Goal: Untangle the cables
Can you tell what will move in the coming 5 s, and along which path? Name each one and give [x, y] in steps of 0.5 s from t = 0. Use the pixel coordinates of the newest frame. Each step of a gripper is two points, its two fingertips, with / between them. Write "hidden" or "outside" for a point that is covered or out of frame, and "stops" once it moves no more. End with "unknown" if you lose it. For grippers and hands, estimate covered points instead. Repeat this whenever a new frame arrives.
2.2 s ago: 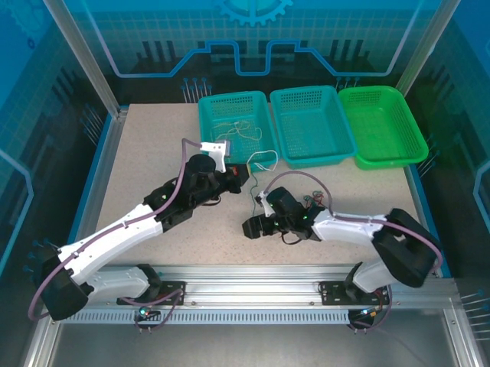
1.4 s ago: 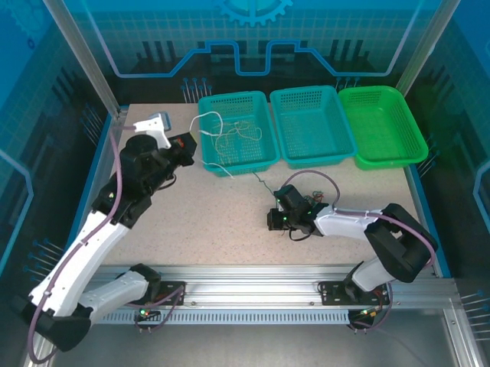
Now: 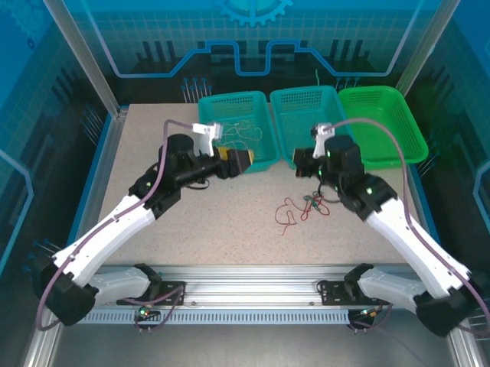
green cable: [312, 119] hidden [301, 135] stops
green cable: [314, 200] [314, 200] [314, 200] hidden hidden hidden [281, 197] [276, 202] [272, 203] [270, 203] [275, 202]
red cable: [315, 206] [315, 206] [315, 206] [313, 206] [310, 205] [298, 205] [274, 207] stops
red cable: [288, 214] [288, 214] [288, 214] [288, 214] [288, 214] [278, 218] [256, 227] [255, 232] stops
robot's left gripper: [236, 150]/[251, 153] [235, 185]/[254, 192] [246, 192]/[264, 202] [259, 197]/[275, 213] [260, 198]/[277, 215] [254, 200]/[275, 210] [265, 193]/[275, 193] [274, 193]/[275, 193] [264, 195]/[265, 195] [269, 194]/[270, 194] [260, 190]/[260, 190]
robot's right gripper: [297, 151]/[298, 151] [305, 130]/[306, 130] [309, 149]/[324, 152] [309, 200]/[323, 201] [313, 204]/[313, 204] [303, 201]/[304, 201] [280, 210]/[280, 210] [279, 211]/[279, 211] [288, 209]/[297, 206] [272, 200]/[274, 199] [284, 194]/[284, 194]

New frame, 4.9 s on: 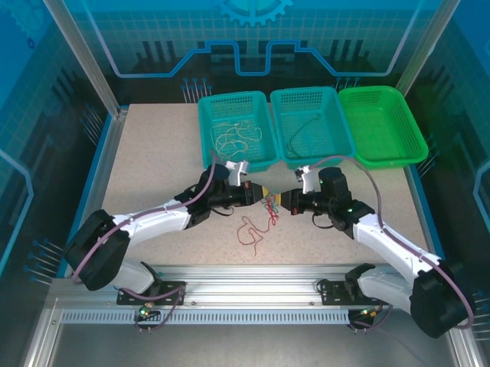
green cable: [270, 203] [296, 196] [323, 193] [323, 172] [324, 150] [318, 139] [311, 138] stops
red cable: [272, 209] [278, 203] [253, 199] [246, 207] [239, 217] [240, 216] [254, 209] [265, 206] [271, 205] [301, 169] [358, 109]
red cable: [255, 232] [255, 232] [255, 232] [258, 235] [262, 239] stops
robot's left gripper: [265, 191]/[265, 191] [243, 191]/[244, 191] [205, 197]/[206, 196] [173, 207]/[173, 206] [184, 206]/[184, 206] [199, 192]/[200, 192] [215, 178]/[215, 178] [235, 173]/[236, 173] [236, 171]/[236, 171] [234, 170]/[244, 174] [226, 177]/[239, 188]
robot's right gripper: [279, 197]/[279, 197] [309, 192]/[309, 192] [347, 191]/[347, 192] [375, 183]/[375, 184] [364, 156]/[364, 156] [328, 105]/[337, 117] [302, 126]/[317, 131] [264, 197]/[275, 189] [263, 203]/[264, 203] [292, 173]/[292, 173] [365, 110]/[365, 110]

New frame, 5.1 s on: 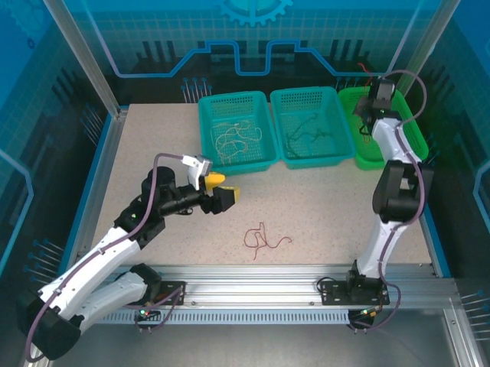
red cable: [367, 101] [370, 115] [374, 129] stops
red cable: [263, 240] [263, 240] [263, 240] [263, 240] [262, 240] [257, 238] [287, 184] [345, 140] [362, 133] stops
robot's left gripper: [225, 178]/[239, 190] [219, 181]/[236, 192] [213, 186]/[232, 195] [206, 195]/[227, 201] [205, 198]/[226, 204] [207, 199]/[228, 206] [225, 199]/[239, 209] [231, 200]/[244, 213] [226, 196]/[242, 210] [180, 176]/[209, 179] [155, 178]/[184, 179]
robot's right gripper: [369, 107]/[369, 107] [366, 118]/[380, 124] [318, 151]/[334, 154] [261, 218]/[275, 211] [249, 244]/[262, 233] [256, 232]/[256, 232] [291, 181]/[291, 181] [350, 141]/[350, 141] [375, 109]/[382, 120] [345, 140]/[361, 148] [323, 179]/[350, 180]

